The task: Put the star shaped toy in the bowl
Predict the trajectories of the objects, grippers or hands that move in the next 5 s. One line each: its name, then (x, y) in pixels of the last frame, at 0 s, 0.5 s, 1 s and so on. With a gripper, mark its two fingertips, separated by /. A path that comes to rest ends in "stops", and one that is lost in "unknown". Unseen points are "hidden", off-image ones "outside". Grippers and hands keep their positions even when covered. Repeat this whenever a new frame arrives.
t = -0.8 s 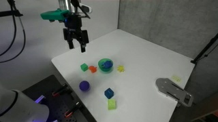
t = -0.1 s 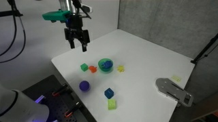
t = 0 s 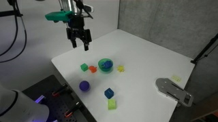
yellow star toy: (121, 69) (121, 69) (121, 69) (121, 69) (121, 69) (121, 69) (121, 69) (120, 69) (121, 69) (122, 69) (123, 62)
gripper: (86, 51)/(75, 48) (97, 47)/(87, 44) (108, 49)/(99, 46) (117, 52)/(109, 49) (123, 56)/(116, 52) (125, 60)/(119, 55) (126, 64)/(120, 59) (124, 69)/(119, 64) (123, 69)/(120, 67) (122, 68)/(122, 67) (123, 62)/(122, 62)

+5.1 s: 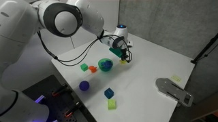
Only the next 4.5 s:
yellow star toy: (123, 61) (120, 53) (112, 50) (105, 56) (101, 60) (101, 63) (101, 65) stops
gripper: (123, 61)/(123, 60) (121, 50)/(120, 50) (113, 49)/(112, 48) (105, 55)/(104, 54) (102, 58)/(101, 57) (102, 61)/(101, 60) (108, 57)/(104, 54) (116, 50)/(108, 45) (115, 42)/(105, 37) (106, 28)/(95, 23)

